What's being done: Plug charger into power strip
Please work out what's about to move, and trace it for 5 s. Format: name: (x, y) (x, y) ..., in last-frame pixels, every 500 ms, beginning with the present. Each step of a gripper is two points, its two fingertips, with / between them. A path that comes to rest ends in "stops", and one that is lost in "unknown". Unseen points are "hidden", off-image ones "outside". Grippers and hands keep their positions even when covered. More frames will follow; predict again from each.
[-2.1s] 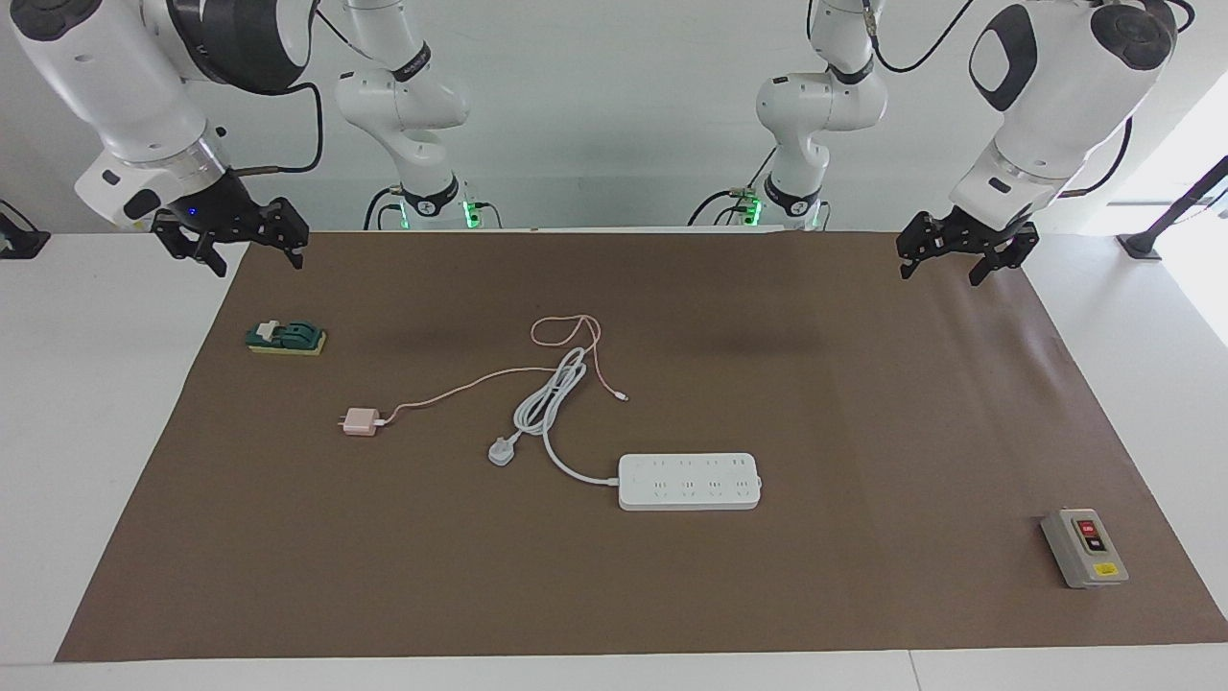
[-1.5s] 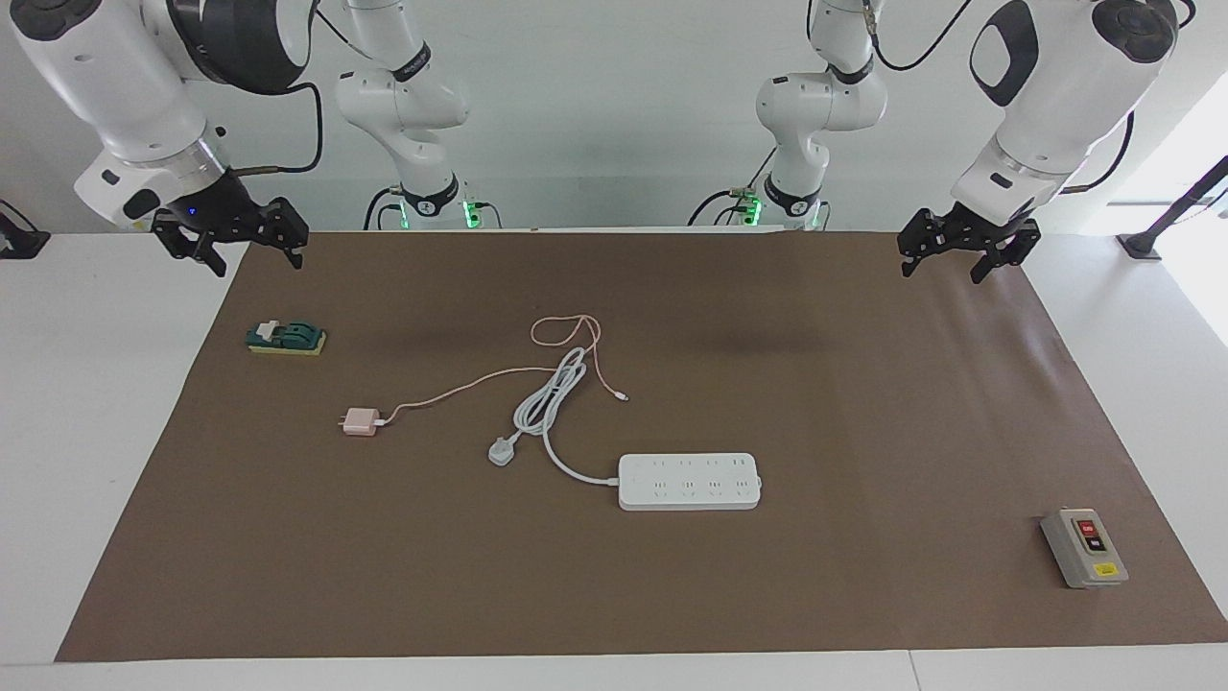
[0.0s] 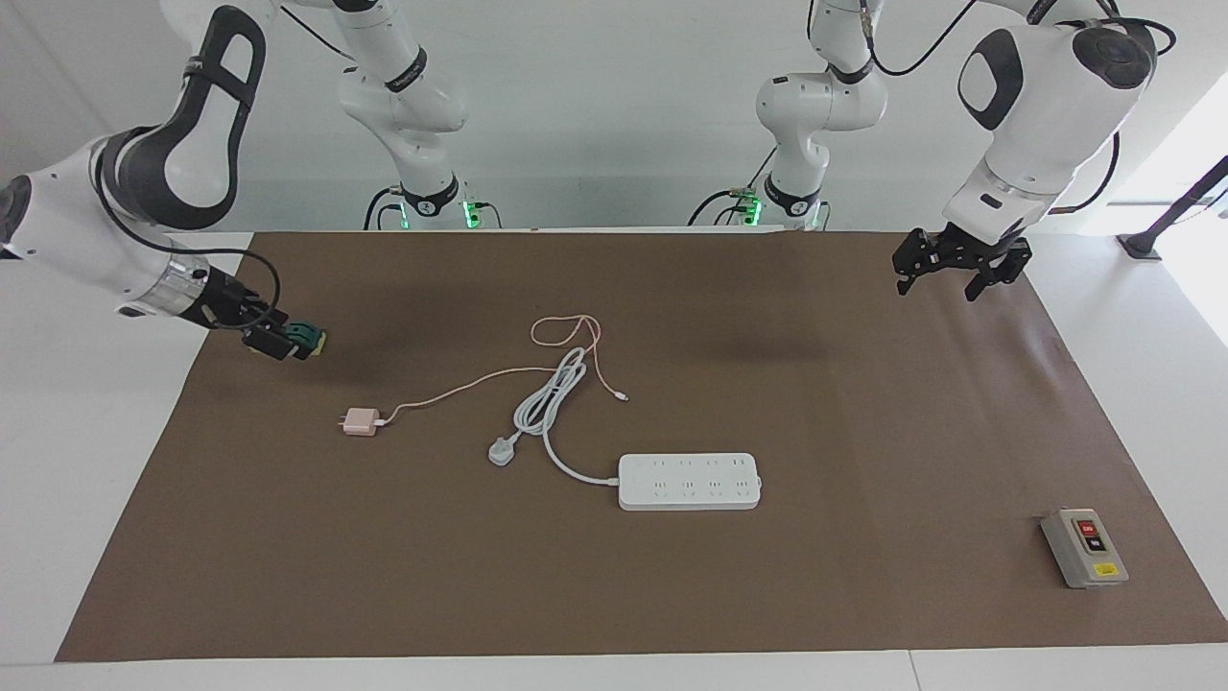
pink charger: (361, 420) (361, 420) (361, 420) (361, 420) (361, 420) (369, 420) (406, 415) (473, 405) (556, 403) (643, 391) (660, 384)
robot's left gripper: (906, 289)/(969, 294) (904, 316)/(966, 320) (851, 355)/(896, 364) (772, 337)/(797, 359) (725, 316)/(731, 346) (682, 338)/(674, 367) (678, 348)/(670, 378) stops
robot's right gripper: (283, 322)/(306, 352) (328, 369)/(329, 411) (347, 386)/(342, 430) (354, 399)/(347, 443) (362, 410)/(358, 438) (365, 413)/(362, 435) (403, 412)/(402, 435) (475, 398)/(476, 423) (576, 397)/(577, 422) (638, 383)/(641, 407) (659, 373)/(663, 396)

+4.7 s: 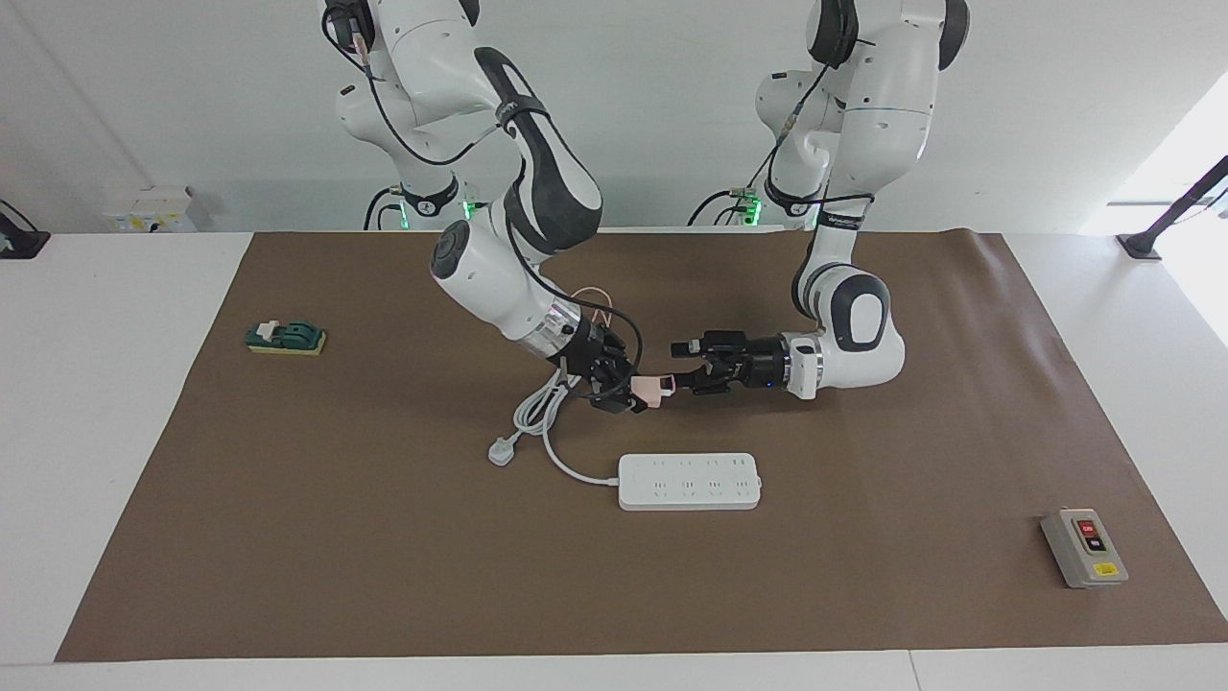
pink charger: (647, 390) (666, 380) (673, 378) (672, 380) (672, 380) (672, 380) (672, 380) (673, 377) (673, 376) (706, 373) (842, 293)
robot's left gripper: (677, 354)/(671, 382) (677, 354)/(671, 382) (677, 354)/(671, 382) (678, 354)/(671, 382) (683, 361)/(677, 393) (683, 363)/(677, 395) (681, 365)/(675, 395) (674, 377)/(672, 389) (673, 376)/(671, 387) (715, 372)/(718, 380) (835, 305)/(845, 309)
robot's right gripper: (648, 379)/(652, 403) (662, 371)/(667, 394) (663, 370)/(668, 394) (661, 372)/(666, 395) (661, 372)/(666, 396) (662, 371)/(667, 394) (662, 371)/(666, 395) (663, 369)/(668, 392) (658, 359)/(666, 398) (647, 361)/(654, 406) (587, 373)/(584, 423)

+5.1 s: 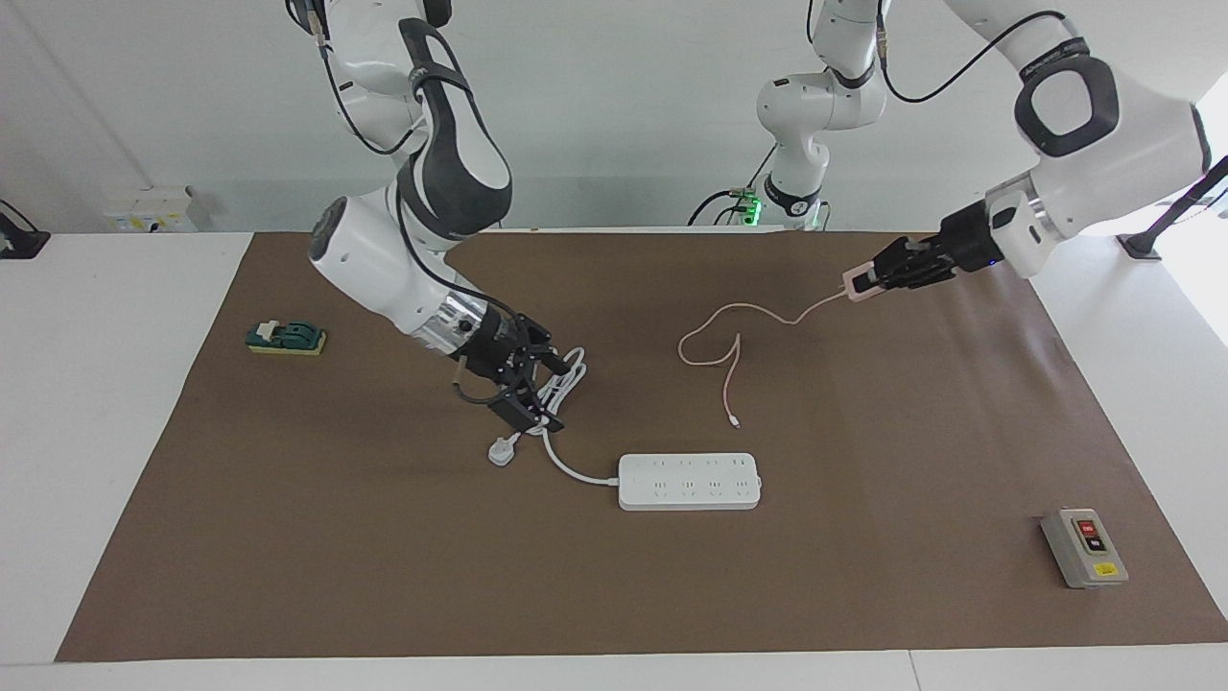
pink charger: (862, 282) (913, 282) (922, 284) (888, 304) (807, 350) (770, 414) (762, 451) (753, 453) (748, 453) stops
robot's left gripper: (852, 292)/(864, 295) (927, 272)/(943, 272) (914, 287)/(932, 286) (892, 319)/(907, 312) (806, 364)/(813, 349) (781, 453)/(777, 434) (775, 461)/(771, 442) (765, 464)/(761, 445) (757, 462)/(754, 444) stops
robot's right gripper: (572, 374)/(567, 425) (479, 358)/(471, 411) (380, 340)/(401, 375) (314, 334)/(362, 350) (255, 304)/(322, 302) (226, 264)/(297, 258) stops

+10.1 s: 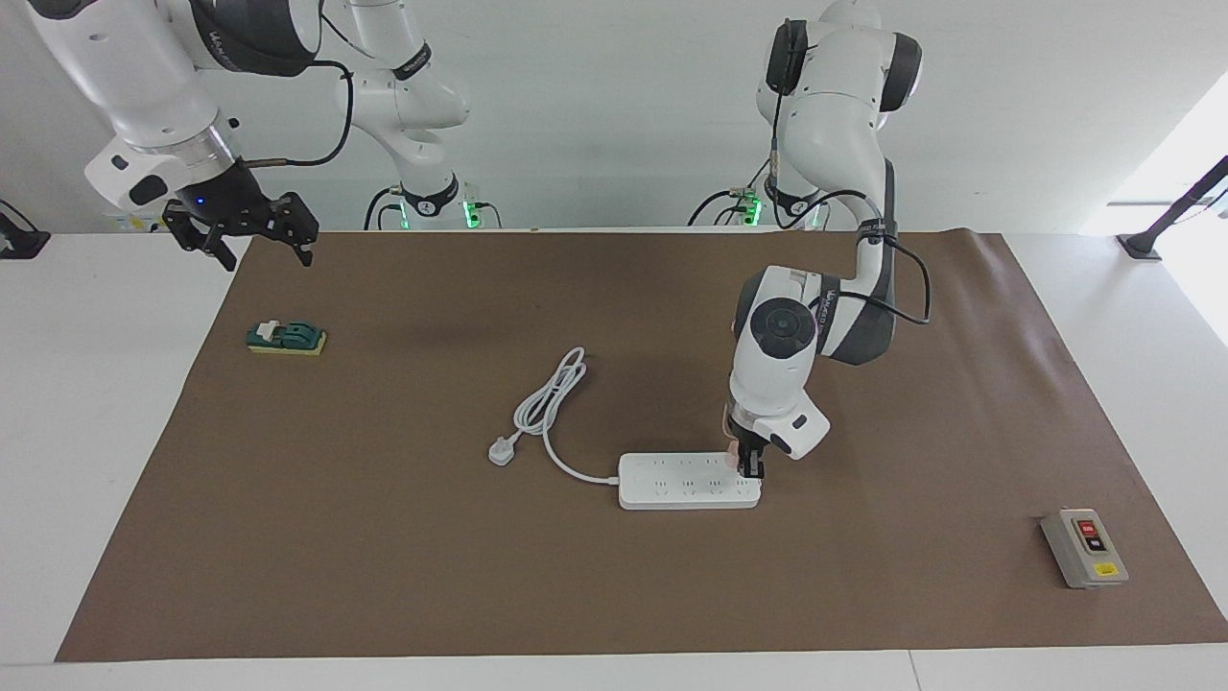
robot's left gripper: (747, 468)/(746, 451) (748, 469)/(746, 451) (756, 468)/(754, 433) (866, 447)/(853, 394) (995, 402)/(996, 353) (1014, 307)/(1062, 281) (968, 258)/(1028, 245) (931, 261)/(993, 253) (914, 273)/(974, 266) (908, 269)/(968, 263) (896, 265)/(957, 267)

